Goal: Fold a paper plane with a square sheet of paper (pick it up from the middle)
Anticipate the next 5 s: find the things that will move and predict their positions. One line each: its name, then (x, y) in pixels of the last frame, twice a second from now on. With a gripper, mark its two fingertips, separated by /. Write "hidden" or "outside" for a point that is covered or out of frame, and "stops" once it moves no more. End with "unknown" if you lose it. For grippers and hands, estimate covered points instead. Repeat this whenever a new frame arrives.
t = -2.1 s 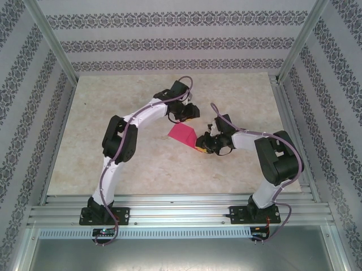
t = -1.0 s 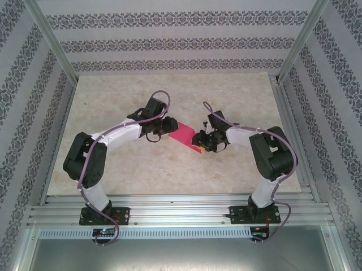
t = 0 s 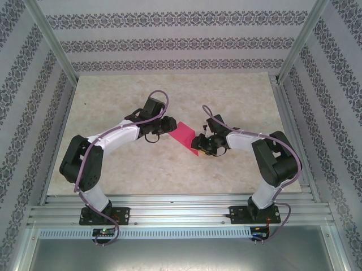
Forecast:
robot's left gripper: (169, 129)/(175, 127) (168, 130)/(173, 128) (176, 135)/(180, 133) (185, 143)/(187, 142) (183, 142)/(184, 142) (182, 144)/(184, 144) (179, 139)/(181, 138) (181, 142)/(182, 141) stops
robot's right gripper: (191, 148)/(197, 151) (181, 150)/(187, 153) (192, 140)/(197, 143) (191, 141)/(195, 143) (190, 140)/(194, 142) (190, 142)/(192, 143) (189, 141)/(191, 141) (190, 143)/(193, 143) (189, 146)/(193, 146) (189, 149)/(194, 150) (188, 148)/(191, 148)

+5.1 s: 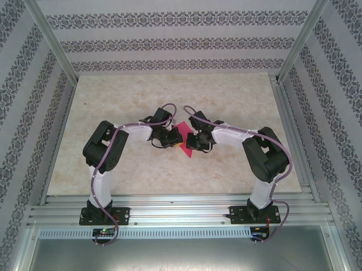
robot's left gripper: (182, 144)/(183, 143) (180, 142)/(182, 141) (172, 133)/(175, 130) (177, 126)/(180, 123) (179, 129)/(184, 123) (182, 130)/(186, 126) (182, 131)/(182, 131) (181, 132)/(181, 132) (181, 132)/(181, 132) (180, 134)/(180, 134) (177, 132)/(178, 132)
robot's right gripper: (188, 148)/(191, 148) (190, 147)/(190, 147) (192, 149)/(192, 149) (191, 146)/(191, 146) (190, 144)/(190, 144) (189, 145)/(189, 145) (189, 145)/(189, 145) (187, 147)/(191, 144) (189, 144)/(191, 144) (187, 140)/(189, 141) (186, 142)/(188, 143)

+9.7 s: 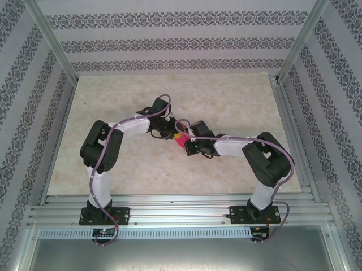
robot's right gripper: (186, 148)/(187, 148) (187, 148)/(188, 147) (187, 142)/(190, 142) (187, 144)/(191, 144) (185, 148)/(189, 148) (189, 148)/(189, 148) (188, 149)/(188, 149) (188, 148)/(188, 148) (188, 148)/(188, 148) (189, 143)/(193, 143) (187, 145)/(190, 145)

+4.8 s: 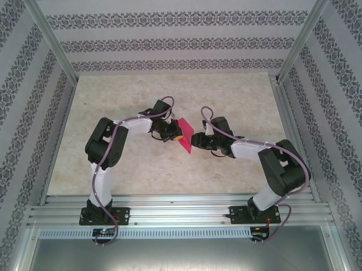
robot's right gripper: (190, 141)/(193, 142) (185, 145)/(188, 146) (187, 148)/(188, 148) (186, 148)/(186, 148) (187, 147)/(188, 147) (188, 146)/(189, 146) (190, 146)/(192, 146) (189, 142)/(190, 143) (183, 140)/(187, 141) (186, 142)/(189, 143) (184, 139)/(184, 140)

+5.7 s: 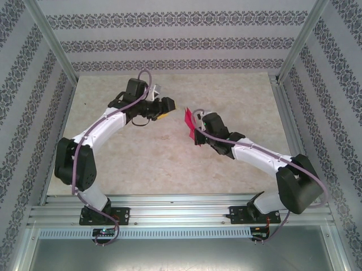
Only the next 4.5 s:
pink folded paper: (192, 126) (186, 135) (180, 143) (179, 145) (180, 143) (179, 143) (179, 144) (180, 145) (183, 145) (184, 145)
robot's left gripper: (168, 114)/(176, 109) (152, 123)/(161, 116) (158, 137)/(166, 129) (162, 144)/(170, 138) (173, 147)/(180, 141) (173, 144)/(178, 140) (172, 145)/(176, 143) (172, 146)/(175, 144) (170, 141)/(178, 136) (171, 139)/(178, 135)
robot's right gripper: (196, 132)/(196, 132) (185, 154)/(185, 154) (180, 162)/(180, 162) (182, 156)/(182, 156) (180, 153)/(180, 153) (179, 153)/(179, 153) (178, 154)/(178, 154) (179, 156)/(180, 156) (184, 156)/(184, 156) (188, 152)/(188, 152)

